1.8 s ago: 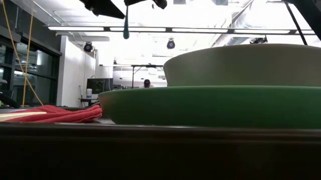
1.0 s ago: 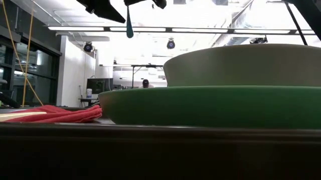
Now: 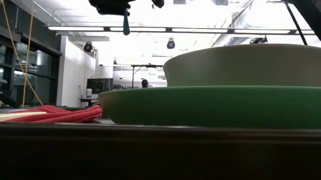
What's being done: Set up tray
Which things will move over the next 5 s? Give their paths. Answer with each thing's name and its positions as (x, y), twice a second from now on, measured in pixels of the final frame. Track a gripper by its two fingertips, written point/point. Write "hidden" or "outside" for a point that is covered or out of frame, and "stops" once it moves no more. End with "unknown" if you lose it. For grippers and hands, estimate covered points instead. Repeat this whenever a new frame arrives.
fork with teal handle: (126, 12) (129, 8) (132, 7) (132, 6) (130, 9) (110, 30) (83, 44) (69, 44) (58, 39) (49, 43) (45, 60)
robot's left gripper: (130, 14)/(130, 7) (131, 9)/(130, 6) (131, 7)/(131, 7) (131, 7)/(131, 7) (129, 12)/(129, 12) (101, 47)/(101, 47) (63, 60)/(63, 60) (41, 62)/(41, 62) (35, 67)/(35, 67) outside outside
robot's right gripper: outside outside outside outside outside outside outside outside (182, 4)/(184, 6) (185, 8)/(186, 10) (186, 9)/(187, 11)

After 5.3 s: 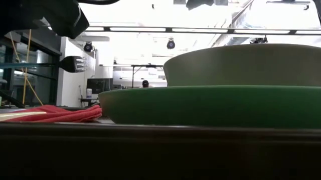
fork with teal handle: (45, 64) (43, 82) (44, 94) (48, 111) stops
robot's left gripper: outside outside outside outside (92, 34)/(99, 34) outside outside outside outside outside outside
robot's right gripper: (186, 8)/(187, 11) (186, 9)/(188, 11) (187, 9)/(188, 12) (189, 10)/(190, 13) outside outside outside (99, 28)/(109, 36) (70, 36)/(86, 46) (60, 65)/(72, 73) (69, 68)/(79, 74)

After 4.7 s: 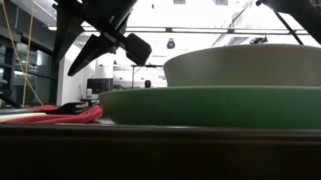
fork with teal handle: (48, 111) (48, 111) (48, 111) (48, 111) (48, 111) (48, 111) (48, 111) (49, 111) (51, 112) (54, 113) (57, 114)
dark brown tray: (160, 138) (160, 138) (160, 138) (160, 138) (160, 138) (160, 138) (160, 138) (162, 139) (164, 142) (166, 144) (168, 147)
green plate: (217, 107) (217, 107) (217, 107) (217, 107) (217, 107) (217, 107) (217, 107) (223, 108) (231, 109) (239, 111) (246, 114)
off-white bowl: (250, 74) (250, 74) (250, 74) (250, 74) (250, 74) (250, 74) (250, 74) (256, 72) (264, 69) (271, 67) (277, 66)
red cloth napkin: (53, 115) (53, 115) (53, 115) (53, 115) (53, 115) (53, 115) (53, 115) (54, 118) (55, 121) (55, 124) (56, 128)
cream plastic knife: (18, 116) (18, 116) (18, 116) (18, 116) (18, 116) (18, 116) (18, 116) (20, 118) (21, 119) (23, 121) (26, 124)
robot's right gripper: (56, 63)/(68, 71) (87, 63)/(89, 64) (186, 38)/(186, 38) outside outside outside outside outside outside outside outside

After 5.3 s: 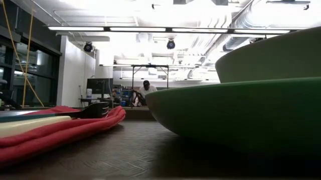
dark brown tray: (170, 148) (166, 144) stops
green plate: (251, 115) (239, 111) (236, 109) stops
off-white bowl: (281, 65) (271, 67) (268, 68) stops
red cloth napkin: (56, 130) (56, 123) stops
cream plastic knife: (27, 125) (23, 121) stops
robot's left gripper: outside outside outside outside outside outside outside (49, 21)/(47, 17) (67, 54)/(70, 47) (25, 65)/(30, 57) (47, 70)/(57, 67)
robot's right gripper: outside outside outside outside outside outside outside outside outside (257, 21)/(257, 21) (261, 25)/(261, 25)

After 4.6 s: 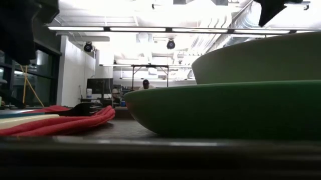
fork with teal handle: (53, 112) (53, 112) (53, 112) (53, 112) (53, 112) (53, 112) (53, 112) (53, 112) (53, 112) (54, 104) (55, 91)
robot's left gripper: (26, 65)/(32, 58) (51, 77)/(61, 75) (51, 78)/(61, 77) (53, 81)/(59, 80) (84, 89)/(91, 88) (96, 90)/(103, 89) (90, 90)/(97, 90) (87, 90)/(98, 90) (75, 111)/(90, 113) (79, 111)/(88, 112) (84, 111)/(85, 111)
robot's right gripper: (259, 25)/(259, 25) (263, 24)/(263, 24) (279, 19)/(279, 19) (282, 16)/(282, 16) (278, 13)/(279, 14) stops

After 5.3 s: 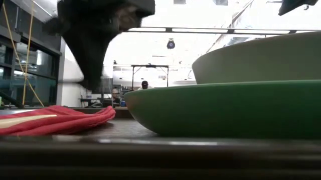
fork with teal handle: (56, 82) (48, 88) (39, 93) (38, 98) (44, 113) (58, 114) stops
red cloth napkin: (56, 122) (56, 122) (56, 122) (56, 122) (57, 122) (62, 122) stops
robot's left gripper: (93, 82)/(94, 83) (61, 79)/(62, 80) (58, 95)/(58, 95) (60, 99)/(60, 99) (56, 115)/(62, 119) (66, 95)/(79, 102) (117, 62)/(122, 64) (99, 72)/(102, 74) (84, 95)/(99, 100) (81, 106)/(97, 109) (78, 112)/(95, 115)

